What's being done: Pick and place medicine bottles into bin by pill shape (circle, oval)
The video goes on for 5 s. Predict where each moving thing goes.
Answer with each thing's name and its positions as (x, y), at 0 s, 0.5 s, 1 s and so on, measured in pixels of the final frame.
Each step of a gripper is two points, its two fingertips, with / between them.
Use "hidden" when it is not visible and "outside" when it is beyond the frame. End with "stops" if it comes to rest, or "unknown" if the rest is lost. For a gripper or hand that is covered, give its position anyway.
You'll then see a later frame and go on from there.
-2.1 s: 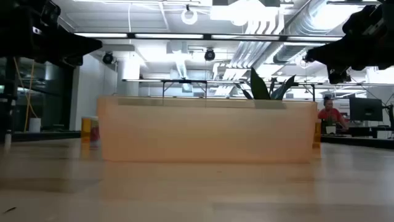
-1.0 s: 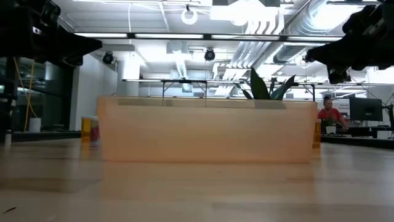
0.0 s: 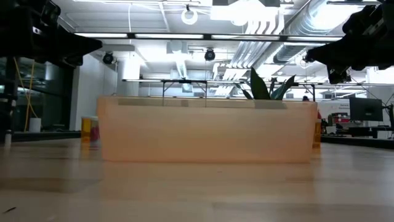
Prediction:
robot's left gripper: (105, 46)/(105, 46) (105, 45)/(105, 45) (105, 46)/(105, 45) (105, 46)/(105, 46) (106, 14)/(106, 14) (100, 58)/(108, 58) (92, 93)/(106, 95) (89, 107)/(103, 111) (87, 112)/(102, 117) (87, 114)/(102, 119) (84, 115)/(99, 120)

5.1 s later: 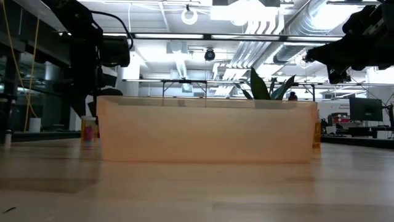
amber pill bottle: (89, 130) (109, 111) (135, 94) (168, 94) hidden hidden hidden hidden hidden hidden hidden
robot's left gripper: (85, 115)/(99, 120) (88, 114)/(98, 117) (131, 72)/(139, 72) (169, 88)/(174, 91) (173, 108)/(180, 111) (172, 109)/(179, 111) (171, 109)/(181, 112) (172, 83)/(183, 84) (172, 10)/(179, 1) outside (141, 2)/outside
robot's right gripper: (307, 55)/(307, 55) (307, 55)/(307, 55) (307, 55)/(307, 55) (307, 55)/(307, 55) (307, 55)/(307, 55) (307, 55)/(307, 55) (307, 55)/(307, 55) (307, 55)/(307, 55) (307, 55)/(307, 55) (307, 55)/(307, 55) (307, 27)/(307, 27)

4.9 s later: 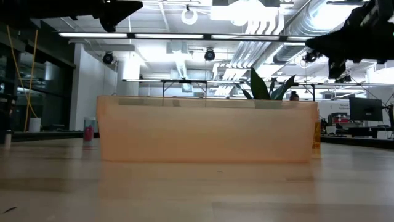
amber pill bottle: hidden hidden hidden hidden hidden hidden hidden (231, 88) (199, 97) hidden hidden
robot's right gripper: (305, 41)/(305, 42) (292, 33)/(292, 33) (294, 90)/(311, 94) (295, 118)/(317, 120) (294, 124)/(316, 127) (298, 124)/(312, 126) (274, 81)/(284, 84) (213, 70)/(222, 75) (189, 108)/(199, 109) (192, 117)/(202, 118) (193, 119)/(204, 121)

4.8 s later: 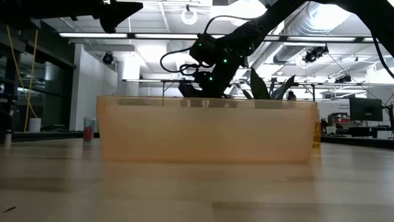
robot's left gripper: (141, 3)/outside (141, 3)/outside (141, 3)/outside (141, 3)/outside (141, 3)/outside (142, 4)/outside (142, 8)/outside (143, 14)/(143, 3) stops
robot's right gripper: (193, 118)/(203, 120) (194, 119)/(204, 121) (194, 119)/(204, 121) (197, 119)/(208, 120) (197, 119)/(208, 120) (195, 109)/(208, 109) (218, 72)/(227, 76) (244, 43)/(252, 52) (243, 44)/(249, 56) (288, 91)/(304, 94) (297, 110)/(315, 114)

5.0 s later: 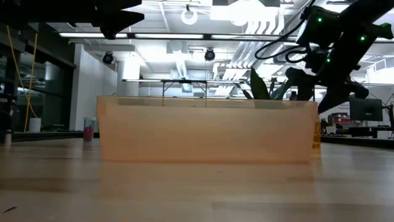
amber pill bottle: (314, 134) (314, 134) (315, 134) (315, 134) (316, 134) (316, 134) (310, 123) (283, 93) (226, 94) hidden hidden
robot's right gripper: (297, 110)/(315, 114) (301, 117)/(320, 121) (304, 118)/(324, 122) (305, 117)/(323, 119) (301, 116)/(319, 118) (304, 126)/(322, 126) (305, 124)/(320, 124) (273, 78)/(284, 79) (214, 86)/(223, 88) (185, 114)/(195, 114) (183, 120)/(194, 120)

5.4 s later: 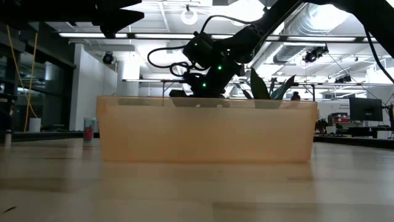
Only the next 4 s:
clear bottle with red pills: (89, 129) (89, 129) (89, 129) (89, 129) (89, 129) (89, 129) (89, 129) (95, 125) (133, 95)
robot's left gripper: (143, 13)/(143, 2) (143, 14)/(143, 2) (142, 16)/(141, 4) (142, 17)/(141, 6) (100, 80)/(114, 79) (90, 108)/(105, 111) (87, 117)/(101, 121) (91, 118)/(97, 119) (122, 83)/(128, 83)
robot's right gripper: (183, 120)/(194, 120) (178, 100)/(191, 99) (209, 51)/(217, 58) (225, 21)/(228, 33) (225, 24)/(229, 36) stops

